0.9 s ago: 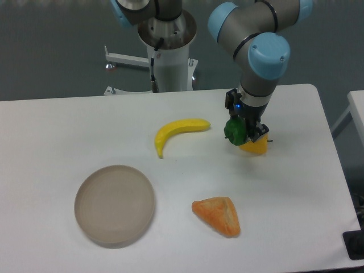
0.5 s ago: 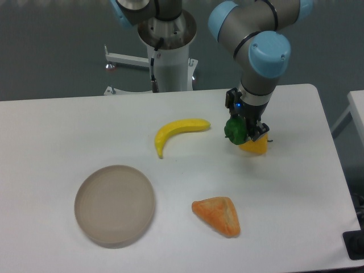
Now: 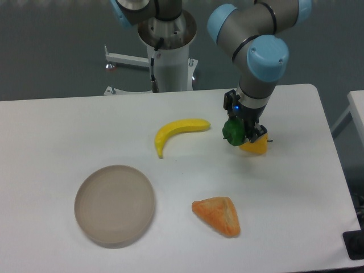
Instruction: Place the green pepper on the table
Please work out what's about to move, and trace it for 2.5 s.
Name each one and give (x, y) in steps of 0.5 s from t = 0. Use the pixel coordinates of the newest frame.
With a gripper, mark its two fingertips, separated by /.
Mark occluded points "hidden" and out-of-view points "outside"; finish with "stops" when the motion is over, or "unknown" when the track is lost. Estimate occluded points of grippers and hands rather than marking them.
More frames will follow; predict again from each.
green pepper: (237, 131) (217, 155) (198, 167) (188, 173) stops
gripper: (238, 132)/(238, 132) (220, 154)/(220, 154) (192, 172)/(191, 170) (191, 180)/(178, 166) (207, 176)/(186, 155) (235, 151)/(213, 130)

